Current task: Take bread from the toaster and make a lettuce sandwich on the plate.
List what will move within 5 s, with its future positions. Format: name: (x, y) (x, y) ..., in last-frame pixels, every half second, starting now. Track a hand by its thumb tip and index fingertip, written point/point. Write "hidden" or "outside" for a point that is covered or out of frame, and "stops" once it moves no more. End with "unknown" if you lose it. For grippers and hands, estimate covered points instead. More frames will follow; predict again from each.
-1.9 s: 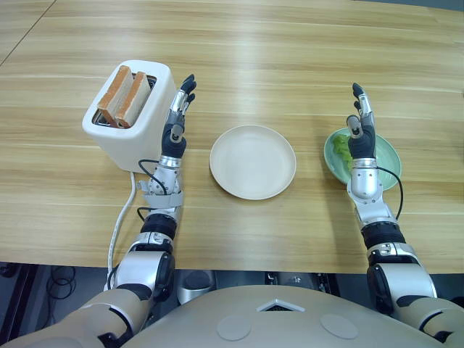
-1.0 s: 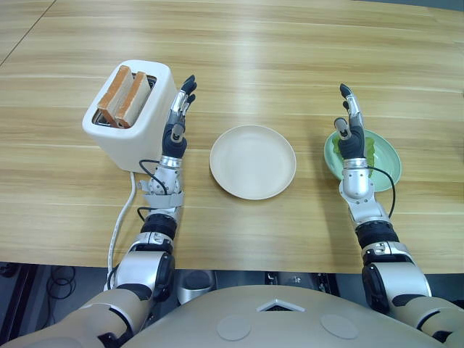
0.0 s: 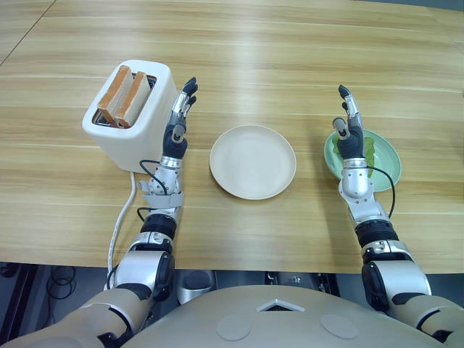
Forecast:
white bread slice: (118, 100) (118, 100) (118, 100) (118, 100) (117, 99) (114, 96) (111, 94) (108, 93) (94, 82) (59, 63) (101, 58)
left robot hand: (178, 130)/(194, 78) (153, 129)/(178, 65) (104, 120)/(95, 57) (90, 119)/(59, 66) (108, 119)/(83, 82) (109, 112)/(92, 84) (102, 106)/(89, 84) (95, 100)/(86, 84) (68, 84)/(58, 77) (12, 64)/(10, 66) (49, 53)/(44, 55)
right robot hand: (337, 120)/(340, 86) (337, 120)/(341, 85) (338, 121)/(342, 85) (337, 121)/(341, 85) (335, 122)/(339, 86) (334, 122)/(338, 86) (334, 122)/(338, 87) (334, 122)/(337, 87) (333, 123)/(337, 87) (336, 122)/(341, 86) (360, 125)/(378, 92)

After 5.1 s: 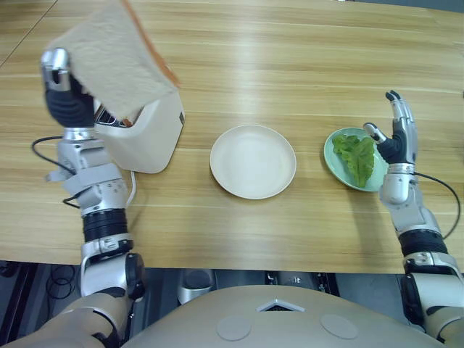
white bread slice: (114, 58) (163, 92) (212, 126) (251, 154) (251, 156) (251, 159) (250, 159) (248, 159) (245, 160) (242, 163) (242, 164)
green lettuce leaf: (356, 157) (358, 156) (360, 155) (360, 151) (350, 140) (340, 128) (308, 134) (272, 145) (247, 153) (243, 156) (245, 157)
beige plate: (252, 162) (252, 161) (252, 161) (251, 161) (248, 160) (246, 159) (244, 159) stops
mint green plate: (362, 159) (368, 159) (374, 159) (378, 159) (378, 159) (378, 159) (377, 159) (374, 158) stops
left robot hand: (61, 51)/(55, 52) (124, 81)/(118, 80) (187, 111)/(180, 107) (232, 134)/(230, 123) (207, 128)/(225, 93) (181, 122)/(221, 63) (168, 122)/(188, 65) (158, 124)/(148, 75) (148, 123)/(118, 79) (140, 118)/(112, 82) (133, 112)/(117, 95)
right robot hand: (366, 125)/(387, 94) (365, 136)/(379, 113) (363, 147)/(371, 133) (360, 153)/(362, 146) (351, 143)/(355, 132) (343, 133)/(347, 119) (312, 140)/(315, 127) (276, 152)/(276, 140) (252, 162)/(249, 151) (245, 171)/(243, 150) (238, 180)/(241, 139)

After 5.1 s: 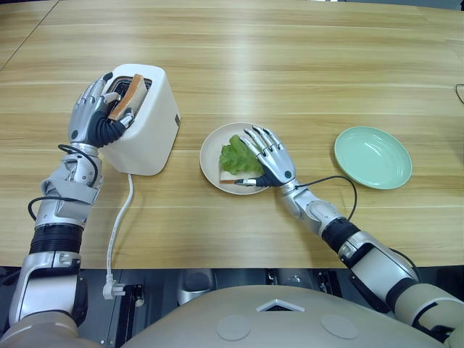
white bread slice: (130, 102) (121, 96) (112, 77) (191, 90) (234, 134) (242, 146) (243, 149) (243, 151) (245, 152) stops
left robot hand: (132, 111)/(118, 97) (118, 100)/(105, 86) (93, 70)/(78, 60) (173, 80)/(165, 67) (225, 119)/(222, 107) (234, 133)/(232, 122) (235, 140)/(232, 129) (233, 136)/(228, 125) (222, 101)/(220, 86) (217, 107)/(217, 84) (224, 199)/(231, 189)
right robot hand: (236, 182)/(241, 137) (246, 171)/(257, 119) (257, 161)/(275, 108) (294, 147)/(322, 95) (305, 149)/(324, 95) (281, 174)/(287, 124) (249, 203)/(244, 159) (236, 213)/(226, 172) (237, 208)/(229, 169) (243, 207)/(235, 168) (245, 222)/(238, 195)

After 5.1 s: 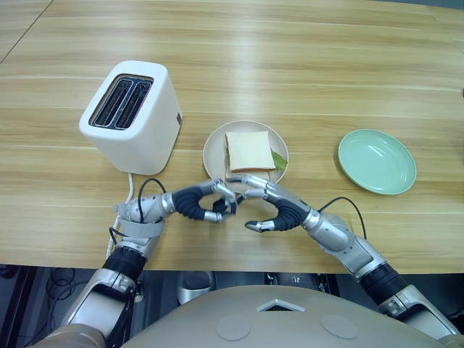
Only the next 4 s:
white bread slice: (246, 162) (246, 162) (243, 144) (242, 132) stops
white bread slice: (248, 152) (248, 152) (245, 133) (242, 119) stops
green lettuce leaf: (252, 155) (252, 155) (248, 136) (246, 123) stops
beige plate: (244, 157) (244, 157) (242, 138) (239, 125) stops
left robot hand: (225, 217)/(234, 210) (229, 228)/(237, 223) (226, 180)/(228, 169) (207, 148)/(212, 116) (179, 141)/(198, 87) (174, 149)/(198, 79) (175, 145)/(199, 79) (176, 141)/(199, 78) (177, 142)/(201, 79)
right robot hand: (246, 225)/(239, 200) (254, 225)/(249, 217) (257, 186)/(254, 177) (269, 163)/(267, 144) (295, 150)/(293, 110) (315, 147)/(314, 86) (314, 143)/(314, 86) (314, 138)/(313, 85) (312, 138)/(310, 86)

